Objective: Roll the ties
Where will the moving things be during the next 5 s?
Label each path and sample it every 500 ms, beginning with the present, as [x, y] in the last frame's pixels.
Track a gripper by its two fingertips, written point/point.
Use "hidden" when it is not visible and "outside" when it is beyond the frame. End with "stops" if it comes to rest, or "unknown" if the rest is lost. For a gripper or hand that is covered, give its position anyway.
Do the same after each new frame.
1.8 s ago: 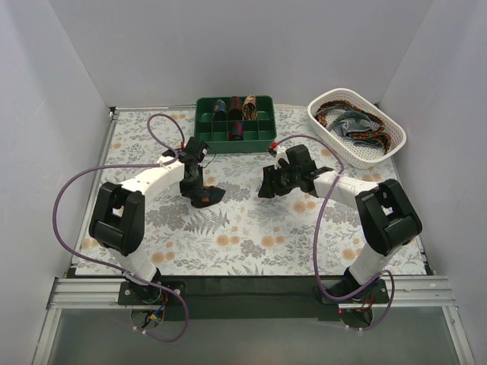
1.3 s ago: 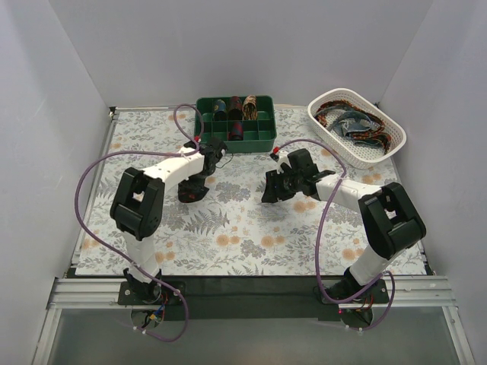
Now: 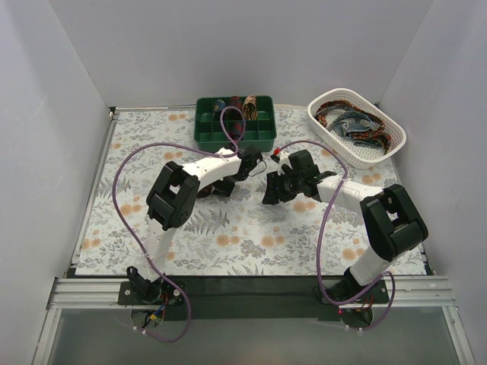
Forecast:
dark rolled tie with orange pattern: [204, 187] [204, 187] [204, 187] [204, 187] [204, 187] [204, 187] [205, 187] [205, 187] [205, 187] [207, 188] [207, 177]
robot's left gripper: [196, 182]/[211, 192] [207, 180]/[229, 189] [183, 167]/[209, 164] [176, 192]/[196, 182] [186, 186]/[205, 180] [192, 191]/[208, 186] [195, 192]/[210, 187] [199, 191]/[211, 186] [202, 192]/[211, 188] [205, 193]/[210, 191] [204, 184]/[210, 181]
robot's right gripper: [263, 201]/[272, 199] [262, 202]/[271, 199] [250, 197]/[260, 195] [226, 193]/[235, 193] [221, 192]/[229, 194] [217, 192]/[224, 195] [215, 190]/[221, 192] [215, 189]/[219, 191] [214, 189]/[218, 191] [214, 189]/[219, 191] [229, 183]/[242, 181]

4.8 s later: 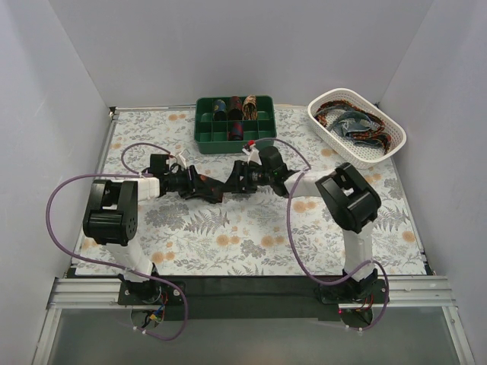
dark rolled tie with orange pattern: [208, 189] [206, 160] [203, 132] [202, 125] [203, 126] [203, 127] stops
robot's left gripper: [207, 194]/[212, 191] [199, 132]/[205, 130] [197, 124]/[203, 122] [194, 125]/[201, 123] [200, 128]/[208, 127] [194, 128]/[202, 127] [199, 134]/[207, 134] [199, 139]/[208, 139] [196, 137]/[210, 136] [195, 136]/[214, 136] [191, 134]/[215, 133]
robot's right gripper: [221, 189]/[231, 190] [254, 194]/[272, 187] [277, 204]/[300, 194] [289, 210]/[314, 201] [294, 212]/[319, 203] [295, 211]/[321, 202] [295, 213]/[320, 203] stops

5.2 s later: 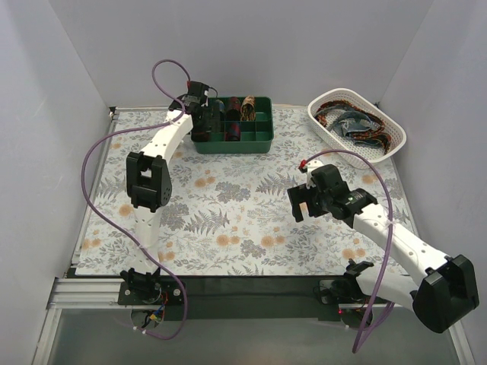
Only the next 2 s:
robot's left gripper: [189, 133]/[215, 132] [174, 133]/[203, 129] [133, 169]/[161, 158] [129, 186]/[155, 174] [126, 194]/[151, 181]
robot's right gripper: [294, 213]/[319, 204] [310, 192]/[340, 187] [342, 173]/[377, 174] [354, 187]/[391, 185] [350, 189]/[386, 184]

